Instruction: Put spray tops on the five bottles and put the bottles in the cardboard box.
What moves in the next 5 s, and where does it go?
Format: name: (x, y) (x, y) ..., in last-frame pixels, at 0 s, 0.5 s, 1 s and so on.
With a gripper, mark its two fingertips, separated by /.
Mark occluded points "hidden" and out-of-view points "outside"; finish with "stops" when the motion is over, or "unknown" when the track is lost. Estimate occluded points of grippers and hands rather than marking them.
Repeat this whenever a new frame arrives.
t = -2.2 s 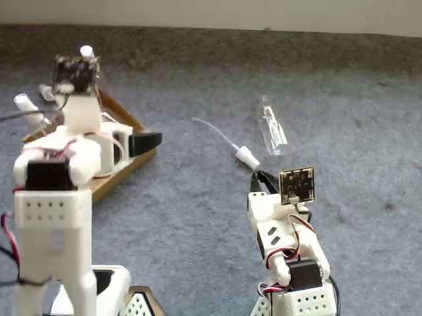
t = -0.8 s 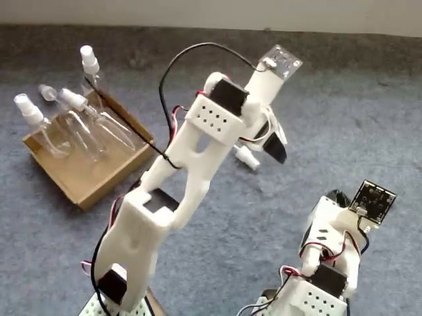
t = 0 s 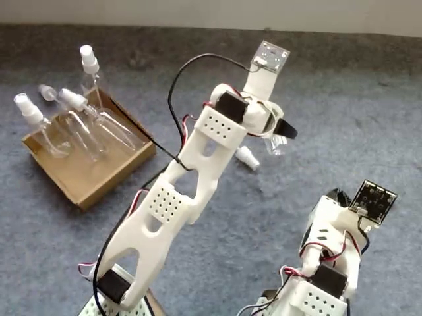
clear plastic bottle: (272, 128) (272, 128) (266, 123) (258, 117) (245, 95) (216, 85) (188, 107) (162, 140) (162, 163) (166, 199) (165, 218)
left gripper: (258, 128)/(297, 134) (255, 127)/(295, 127) (251, 128)/(289, 130) (245, 118)/(275, 123) (231, 94)/(262, 104) (201, 78)/(232, 95) (173, 96)/(204, 117) (151, 126)/(182, 149) (158, 140)/(189, 162) (168, 181)/(190, 208) (166, 205)/(184, 233)
right gripper: (334, 189)/(338, 188) (334, 189)/(338, 188) (334, 189)/(338, 188) (328, 185)/(332, 184) (306, 167)/(310, 167) (274, 150)/(278, 150) (241, 148)/(246, 147) (239, 150)/(243, 149) (248, 152)/(252, 151) (254, 155)/(258, 155) (255, 159)/(258, 158)

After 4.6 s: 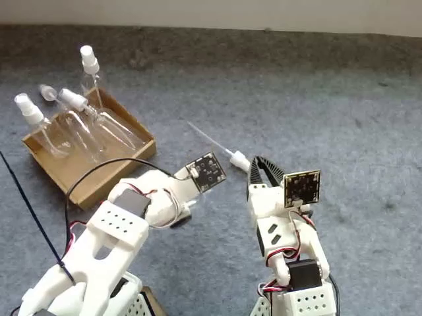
clear plastic bottle: (167, 207) (165, 221) (170, 222) (174, 223) (176, 216) (180, 189) (177, 171) (168, 163) (164, 159) (165, 164) (162, 161)
left gripper: (170, 190)/(191, 218) (165, 209)/(182, 236) (168, 202)/(185, 229) (171, 198)/(187, 224) (177, 199)/(192, 228) (181, 176)/(198, 204) (177, 156)/(202, 183) (160, 142)/(197, 162) (147, 141)/(190, 148) (143, 147)/(186, 147) (138, 146)/(182, 145)
right gripper: (255, 157)/(258, 156) (255, 159)/(258, 159) (255, 159)/(258, 159) (255, 159)/(258, 159) (254, 159)/(258, 159) (254, 160)/(258, 160) (254, 161)/(258, 161) (254, 161)/(258, 161) (254, 162)/(258, 162) (253, 173)/(257, 173) (254, 172)/(266, 170)

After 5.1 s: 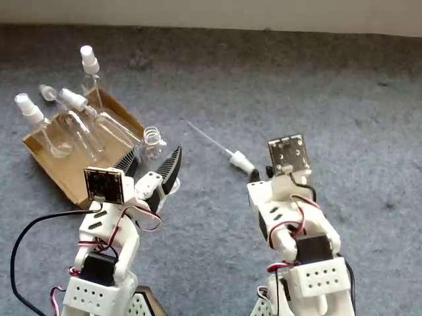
white spray top with tube: (234, 155) (234, 155) (234, 155) (234, 155) (235, 156) (236, 156) (250, 139) (267, 166) (262, 167) (261, 164) (260, 163)
right gripper: (255, 170)/(269, 167) (240, 171)/(258, 155) (243, 169)/(258, 153) (238, 168)/(253, 154) (238, 167)/(250, 155) (240, 167)/(250, 158) (255, 150)/(262, 142) (274, 173)/(278, 163) (270, 174)/(273, 163) (269, 174)/(278, 160) (269, 171)/(286, 164)

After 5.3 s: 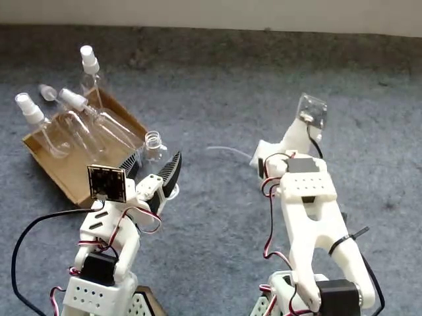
clear plastic bottle: (161, 165) (161, 166) (161, 166) (161, 167) (161, 167) (166, 172) (180, 186) (189, 196) stops
white spray top with tube: (260, 163) (263, 162) (265, 163) (269, 165) (274, 161) (287, 143) (280, 127) (258, 119) (249, 119) (247, 114) (249, 104)
left gripper: (138, 151)/(181, 151) (138, 152)/(181, 151) (138, 152)/(181, 151) (138, 153)/(181, 151) (138, 153)/(181, 151) (146, 156)/(187, 158) (168, 166)/(204, 178) (182, 174)/(214, 192) (183, 173)/(216, 190) stops
right gripper: (270, 167)/(291, 173) (274, 163)/(287, 176) (278, 159)/(284, 178) (278, 158)/(283, 172) (279, 151)/(285, 160) (288, 127)/(299, 133) (277, 105)/(293, 108) (251, 96)/(273, 97) (249, 95)/(269, 100) (250, 91)/(270, 97) (254, 80)/(274, 88)

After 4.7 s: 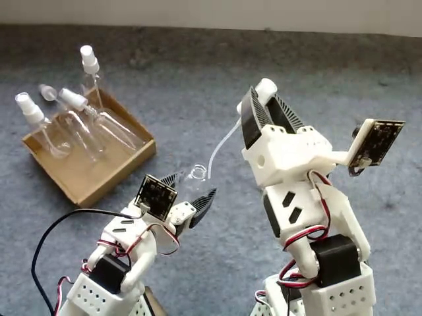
clear plastic bottle: (189, 192) (189, 192) (189, 192) (189, 192) (189, 192) (189, 192) (190, 195) (190, 194) (179, 177) (171, 160) (168, 157)
white spray top with tube: (248, 110) (249, 99) (245, 104) (244, 105) (239, 113) (217, 141) (203, 167) (202, 167) (186, 149) (174, 134) (168, 129)
left gripper: (183, 172)/(216, 188) (183, 172)/(216, 188) (183, 172)/(216, 188) (184, 172)/(217, 188) (184, 171)/(217, 188) (183, 171)/(216, 188) (185, 173)/(217, 192) (184, 172)/(217, 191) (167, 157)/(206, 169) (159, 138)/(199, 148) (154, 130)/(197, 138)
right gripper: (252, 86)/(272, 93) (255, 76)/(275, 86) (249, 81)/(269, 88) (248, 83)/(267, 90) (241, 92)/(260, 99) (215, 124)/(232, 125) (197, 152)/(216, 148) (206, 164)/(240, 155) (213, 174)/(257, 160) (219, 178)/(241, 172) (205, 165)/(210, 164)

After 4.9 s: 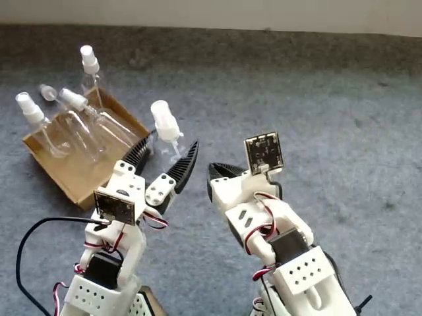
clear plastic bottle: (168, 157) (166, 155) (164, 152) (165, 151) (169, 152) (170, 149) (170, 146) (134, 146) (89, 148) (84, 147) (73, 155)
white spray top with tube: (169, 130) (165, 128) (160, 126) (161, 129) (166, 136) (163, 137) (160, 141) (124, 140) (81, 137) (75, 128) (60, 134)
left gripper: (155, 130)/(198, 139) (150, 128)/(194, 136) (146, 127)/(191, 133) (147, 129)/(193, 135) (152, 135)/(199, 140) (149, 135)/(198, 138) (148, 135)/(197, 138) (111, 139)/(159, 135) (66, 143)/(112, 132) (61, 142)/(104, 133) (50, 149)/(88, 138)
right gripper: (210, 164)/(214, 163) (186, 172)/(191, 169) (162, 179)/(167, 176) (154, 184)/(159, 180) (157, 187)/(162, 184) (172, 172)/(177, 168) (184, 162)/(190, 160) (191, 158)/(195, 157) (195, 155)/(200, 154) stops

